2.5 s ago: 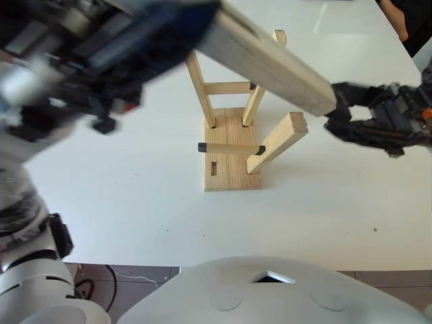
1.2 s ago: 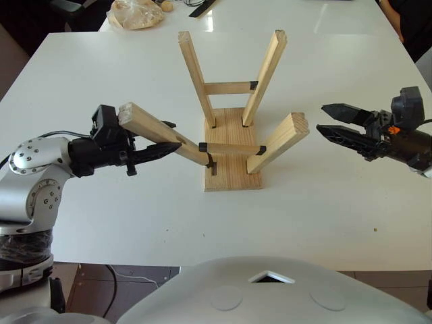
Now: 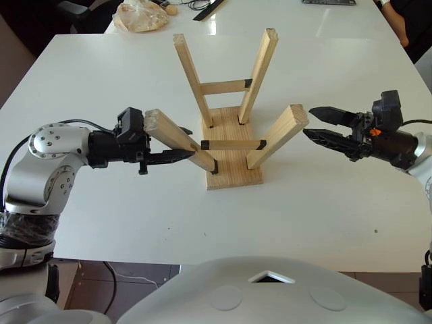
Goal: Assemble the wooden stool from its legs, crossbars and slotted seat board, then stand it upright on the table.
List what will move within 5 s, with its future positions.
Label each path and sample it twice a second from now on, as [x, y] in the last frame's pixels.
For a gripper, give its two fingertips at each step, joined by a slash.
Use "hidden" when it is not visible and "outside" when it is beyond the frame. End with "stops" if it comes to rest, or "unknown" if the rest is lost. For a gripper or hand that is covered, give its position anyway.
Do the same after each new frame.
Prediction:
wooden stool leg: [182, 142] [192, 138] [199, 135] [196, 140] [188, 140] [184, 140] [184, 141] [181, 141] [179, 137] [181, 130] [188, 125]
wooden stool with slotted seat: [236, 122] [242, 120] [246, 117] [239, 117] [227, 117] [221, 117] [221, 116] [220, 115] [219, 114] [220, 112] [223, 108]
left gripper: [196, 153]/[192, 132] [205, 148]/[202, 128] [213, 145]/[210, 126] [209, 152]/[206, 132] [201, 152]/[198, 132] [197, 152]/[194, 133] [198, 153]/[194, 134] [195, 153]/[190, 133] [193, 148]/[189, 130] [194, 139]/[189, 122] [201, 134]/[195, 118]
right gripper: [302, 130]/[308, 111] [295, 136]/[302, 117] [300, 125]/[308, 107] [324, 79]/[332, 66] [311, 55]/[322, 43] [277, 57]/[293, 41] [240, 79]/[258, 57] [245, 74]/[263, 51] [248, 69]/[267, 45] [251, 65]/[269, 41] [249, 54]/[270, 34]

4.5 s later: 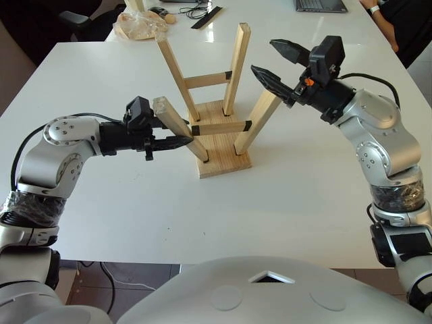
wooden stool leg: [181, 130] [188, 125] [195, 121] [207, 120] [209, 121] [209, 122] [210, 120] [211, 119] [204, 119] [207, 126] [223, 146]
wooden stool with slotted seat: [220, 112] [223, 108] [226, 103] [239, 103] [242, 103] [242, 104] [242, 103] [243, 102] [234, 100] [229, 104] [228, 115]
left gripper: [194, 139]/[189, 122] [201, 134]/[195, 118] [208, 130]/[200, 114] [221, 130]/[213, 114] [222, 130]/[215, 114] [222, 132]/[215, 115] [223, 131]/[217, 114] [224, 131]/[218, 114] [219, 131]/[211, 114] [224, 146]/[213, 124] [245, 185]/[227, 150]
right gripper: [251, 65]/[269, 41] [249, 54]/[270, 34] [247, 43]/[270, 27] [229, 0]/[260, 0] [210, 79]/[233, 60] [211, 105]/[227, 86] [263, 82]/[285, 67] [315, 59]/[342, 47] [294, 65]/[317, 51] [285, 89]/[303, 73] [295, 141]/[306, 124]

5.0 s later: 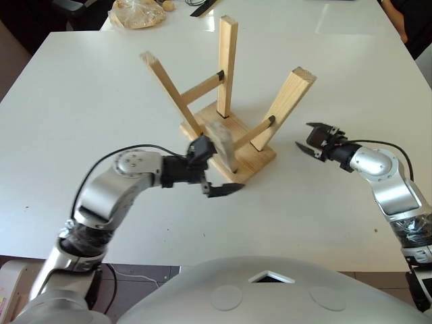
wooden stool leg: [223, 146] [265, 156] [263, 159] [286, 161] [298, 154] [292, 134] [286, 114] [285, 110] [290, 128] [291, 135] [289, 134]
wooden stool with slotted seat: [228, 115] [234, 126] [231, 128] [242, 134] [248, 137] [245, 136] [243, 135] [244, 143] [250, 161] [252, 169] [251, 168]
left gripper: [245, 185]/[227, 150] [244, 179]/[229, 141] [167, 167]/[146, 149] [182, 165]/[165, 144] [189, 163]/[174, 140] [183, 163]/[167, 139] [176, 163]/[161, 137] [172, 171]/[157, 142] [169, 191]/[158, 158] [182, 211]/[173, 175] [203, 227]/[195, 192]
right gripper: [295, 141]/[306, 124] [295, 155]/[304, 136] [299, 174]/[308, 159] [293, 182]/[299, 168] [293, 183]/[297, 170] [301, 174]/[305, 161] [309, 165]/[313, 151] [316, 169]/[318, 152] [321, 192]/[319, 170] [311, 205]/[308, 181] [294, 210]/[290, 187]

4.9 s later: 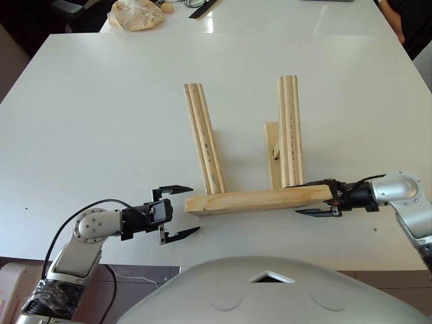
wooden stool leg: [291, 135] [283, 131] [287, 124] [299, 107] [313, 88] hidden [267, 62] stops
wooden stool with slotted seat: [252, 169] [246, 166] [247, 158] [255, 135] [261, 97] [242, 56] [243, 72] [237, 71] stops
left gripper: [200, 227]/[194, 190] [211, 225]/[201, 200] [207, 212]/[200, 195] [204, 185]/[197, 170] [195, 139]/[190, 130] [175, 75]/[180, 88] [198, 76]/[199, 88] [210, 150]/[205, 155] [199, 153]/[187, 156] [183, 139]/[162, 140] [167, 125]/[137, 125]
right gripper: [295, 211]/[292, 187] [290, 204]/[285, 185] [290, 200]/[288, 183] [304, 188]/[305, 173] [326, 151]/[328, 144] [336, 62]/[324, 78] [313, 65]/[306, 78] [279, 109]/[282, 116] [281, 117]/[291, 121] [292, 116]/[308, 118] [302, 116]/[325, 115]

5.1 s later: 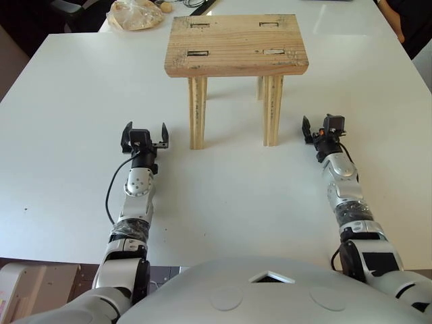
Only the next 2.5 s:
left gripper: [163, 122]/[132, 122] [152, 112]/[119, 113] [144, 105]/[109, 107] [146, 107]/[112, 110] [149, 110]/[116, 114] [150, 112]/[118, 115]
right gripper: [304, 115]/[329, 114] [301, 110]/[326, 110] [299, 106]/[324, 107] [300, 106]/[324, 105] stops

